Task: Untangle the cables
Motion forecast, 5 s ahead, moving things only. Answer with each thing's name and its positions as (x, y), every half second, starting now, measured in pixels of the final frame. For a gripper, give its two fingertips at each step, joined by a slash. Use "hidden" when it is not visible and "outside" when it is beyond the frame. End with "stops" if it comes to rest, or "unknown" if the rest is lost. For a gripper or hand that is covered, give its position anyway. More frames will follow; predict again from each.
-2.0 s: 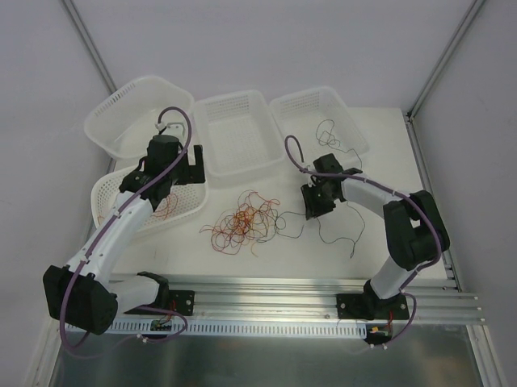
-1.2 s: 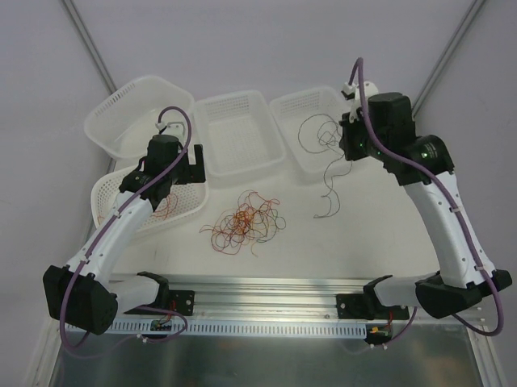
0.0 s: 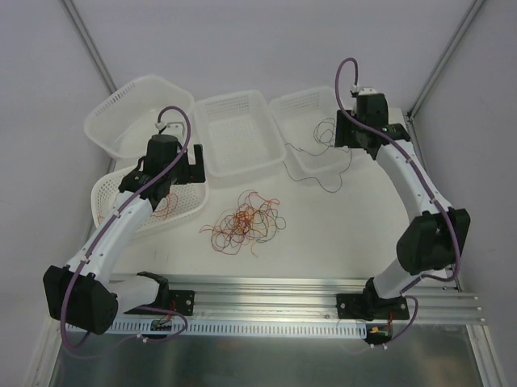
black cable: (317, 165) (315, 165) (315, 165) (319, 163) (331, 147) (328, 133) (323, 131) (313, 141) (310, 144) stops
coiled black cable: (328, 135) (328, 135) (328, 135) (331, 138) (344, 152) (342, 146) stops
robot's left gripper: (172, 171)/(202, 170) (174, 171)/(203, 170) (174, 171)/(203, 170) (173, 171)/(203, 170) (173, 171)/(203, 170) (173, 171)/(203, 170) (174, 172)/(204, 171) (174, 172)/(203, 171) (177, 172)/(206, 172) (186, 175)/(214, 175) (213, 201)/(239, 200)
robot's right gripper: (339, 140)/(359, 140) (340, 185)/(356, 192) (334, 179)/(341, 186) (344, 181)/(344, 181) (367, 118)/(367, 118) (360, 93)/(360, 93) (340, 117)/(340, 117) (322, 152)/(322, 152) (328, 160)/(331, 161) (323, 138)/(340, 141) (290, 190)/(306, 189)

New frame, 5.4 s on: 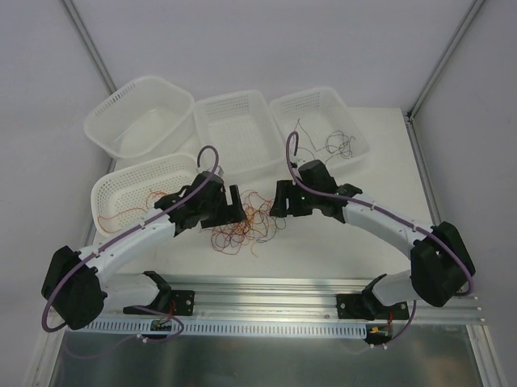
multicoloured cable bundle: (245, 223) (246, 223) (262, 220) (275, 218) (275, 217) (279, 215) (285, 209) (282, 215) (271, 217) (252, 217) (244, 220)
yellow-orange cable: (247, 220) (248, 220) (262, 218) (275, 215) (275, 215) (275, 211) (248, 186) (236, 178) (237, 181) (232, 185) (223, 185)
dark red cable: (238, 226) (239, 226) (253, 224) (266, 221) (266, 221) (269, 219) (269, 209) (264, 215) (255, 219) (238, 220) (233, 221)
orange-red cable: (245, 221) (246, 221) (262, 219) (276, 216) (277, 216) (281, 215) (286, 209) (284, 214) (273, 216) (253, 217) (246, 219)
robot's left gripper: (223, 221)/(245, 217) (226, 225)/(245, 220) (225, 221)/(245, 217) (243, 198)/(260, 209) (257, 205)/(259, 207) (247, 191)/(248, 191) (198, 158)/(199, 159) (186, 153)/(187, 154) (205, 146)/(206, 146) (206, 155)/(207, 155) (194, 159)/(195, 159)
robot's right gripper: (271, 213)/(286, 211) (271, 219)/(282, 219) (305, 221)/(305, 221) (314, 224)/(314, 224) (313, 223)/(313, 223) (324, 221)/(324, 221) (345, 221)/(345, 221) (360, 223)/(361, 224) (323, 208)/(344, 209) (267, 215)/(287, 214) (251, 213)/(267, 214)

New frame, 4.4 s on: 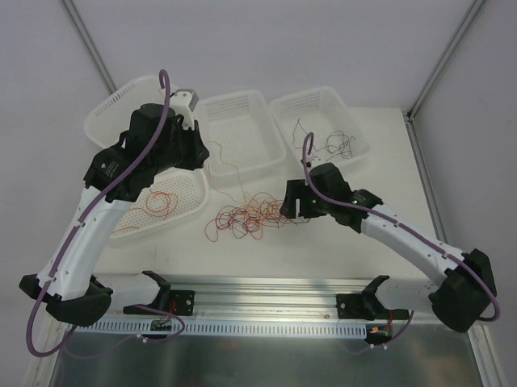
multicoloured cable bundle: (255, 217) (244, 219) (272, 221) (333, 222) (337, 225) (328, 229) (322, 231) stops
yellow-orange cable: (235, 185) (224, 185) (217, 183) (200, 182) (183, 172) (205, 165) (229, 176) (248, 190) (261, 135) (246, 129) (246, 150)
dark red cable: (241, 219) (232, 221) (263, 223) (323, 227) (327, 227) (318, 228) (313, 229) stops
orange-red cable: (256, 217) (245, 219) (275, 220) (336, 221) (340, 225) (331, 230) (326, 231) stops
robot's left gripper: (207, 152)/(208, 152) (197, 159)/(198, 159) (177, 156)/(178, 156) (140, 157)/(141, 157) (149, 147)/(150, 147) (184, 112)/(185, 112) (212, 103)/(213, 103) (247, 166)/(247, 166) (237, 89)/(237, 89) (228, 71)/(229, 71) (223, 122)/(240, 121)
robot's right gripper: (281, 210)/(301, 208) (250, 214)/(271, 215) (284, 215)/(284, 215) (361, 215)/(361, 215) (366, 217)/(366, 217) (336, 218)/(354, 224) (319, 221)/(340, 225) (320, 220)/(341, 224) (323, 221)/(345, 225) (326, 221)/(348, 225) (327, 224)/(349, 227)

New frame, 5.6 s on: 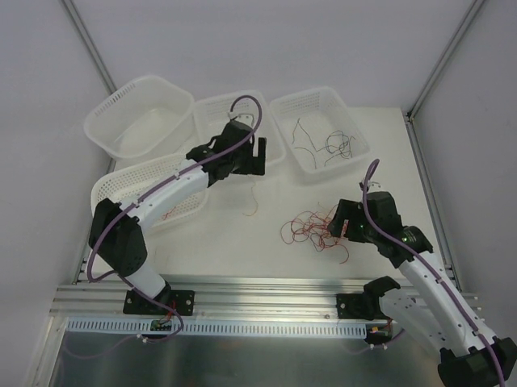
multicoloured cable bundle: (320, 231) (320, 231) (320, 231) (320, 231) (320, 231) (320, 231) (320, 231) (319, 231) (317, 231) (316, 226) (327, 221)
yellow-orange cable: (250, 172) (249, 172) (250, 164) (250, 149) (252, 141) (250, 145) stops
dark red cable: (310, 230) (310, 230) (310, 230) (310, 230) (310, 230) (310, 230) (310, 230) (310, 230) (308, 230) (293, 217) (239, 181)
orange-red cable: (323, 232) (323, 232) (323, 232) (323, 232) (323, 232) (323, 232) (323, 232) (323, 232) (322, 232) (319, 226) (328, 221)
robot's left gripper: (236, 164)/(262, 166) (241, 193)/(258, 192) (253, 201)/(254, 201) (253, 153)/(254, 153) (239, 138)/(246, 137) (225, 134)/(253, 131) (245, 208)/(272, 212) (279, 213)/(307, 220) (298, 218)/(319, 224) (286, 222)/(287, 222) (188, 165)/(189, 165)
robot's right gripper: (329, 227)/(351, 230) (330, 229)/(352, 232) (331, 230)/(353, 234) (334, 228)/(356, 231) (336, 231)/(359, 234) (337, 230)/(360, 233) (331, 226)/(352, 231) (341, 233)/(345, 235) (340, 232)/(340, 233) (341, 234)/(341, 234) (355, 218)/(355, 218)

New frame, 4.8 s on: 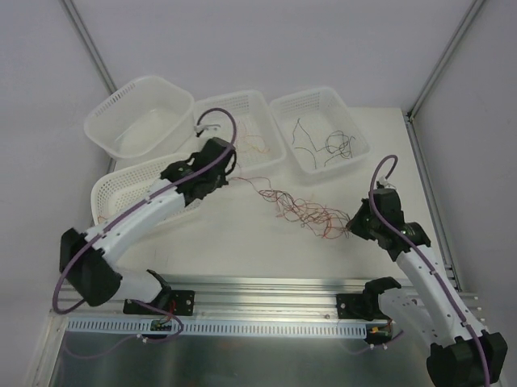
multicoloured cable bundle: (317, 217) (349, 228) (334, 233) (334, 233) (334, 233) (334, 233) (334, 233) (334, 233) (334, 233) (297, 219) (292, 228)
dark red cable: (267, 193) (184, 157) (227, 185) (256, 199) (254, 182) (203, 124) (162, 126) hidden hidden hidden hidden
orange-red cable: (317, 219) (350, 226) (335, 228) (334, 228) (334, 228) (334, 228) (334, 228) (334, 228) (334, 228) (300, 216) (289, 230)
robot's left gripper: (216, 176)/(217, 176) (159, 146)/(160, 146) (210, 170)/(211, 170) (246, 190)/(247, 190) (243, 178)/(244, 179) (173, 103)/(174, 103) (116, 115)/(137, 97) (163, 147)/(189, 135) (202, 199)/(229, 196) (233, 219)/(259, 223) (254, 208)/(281, 209)
robot's right gripper: (349, 225)/(349, 225) (370, 205)/(370, 205) (342, 214)/(360, 219) (293, 224)/(308, 217) (283, 223)/(298, 215) (302, 225)/(322, 215) (309, 227)/(331, 218) (335, 221)/(360, 221) (350, 231)/(368, 241) (316, 234)/(318, 234) (307, 233)/(317, 232)

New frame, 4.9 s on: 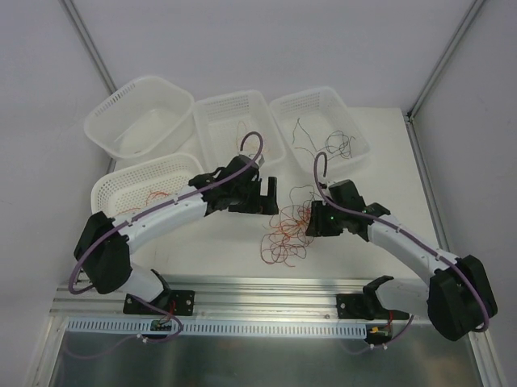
multicoloured cable bundle: (292, 228) (292, 228) (292, 228) (292, 228) (295, 229) (307, 231) (316, 225) (320, 229) stops
orange-red cable: (289, 230) (289, 230) (289, 230) (289, 230) (289, 227) (289, 210) (244, 183) (191, 170) (165, 162) (154, 176) (151, 192)
robot's left gripper: (251, 209)/(278, 211) (268, 211)/(286, 205) (276, 209)/(284, 205) (278, 211)/(279, 210) (278, 208)/(278, 207) (254, 181)/(254, 181) (175, 126)/(176, 126) (152, 108)/(153, 108) (139, 93)/(140, 93) (127, 119)/(128, 119) (119, 178)/(138, 167)
robot's right gripper: (307, 233)/(315, 233) (313, 231)/(327, 230) (313, 235)/(332, 234) (313, 233)/(333, 234) (300, 213)/(318, 216) (318, 216)/(320, 217) (348, 222)/(351, 223) (346, 225)/(353, 227) (337, 224)/(360, 231) stops

